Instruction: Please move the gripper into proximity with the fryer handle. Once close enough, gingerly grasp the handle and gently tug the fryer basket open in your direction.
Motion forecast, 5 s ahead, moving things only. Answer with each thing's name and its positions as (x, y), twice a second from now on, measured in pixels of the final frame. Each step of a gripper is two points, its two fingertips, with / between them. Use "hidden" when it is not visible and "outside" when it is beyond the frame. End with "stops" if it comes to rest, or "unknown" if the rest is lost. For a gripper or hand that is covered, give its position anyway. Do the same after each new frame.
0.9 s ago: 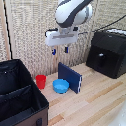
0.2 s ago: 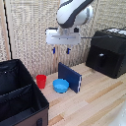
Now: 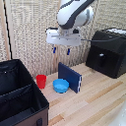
gripper: (68, 53)/(56, 52) (70, 54)/(59, 52) (74, 58)/(65, 56) (81, 60)/(73, 57) (88, 56)/(80, 54) (96, 57)/(88, 54) (100, 57)/(92, 54) (102, 59)/(94, 56) (103, 61)/(94, 58) (106, 62)/(97, 59) (104, 62)/(100, 61)

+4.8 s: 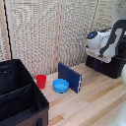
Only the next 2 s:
black air fryer basket: (103, 62) (103, 62) (101, 63) (98, 64) (96, 66)
gripper: (105, 62)/(99, 60) (104, 62)/(100, 61) (101, 64)/(97, 63) (95, 66)/(91, 64) (92, 68)/(88, 66)

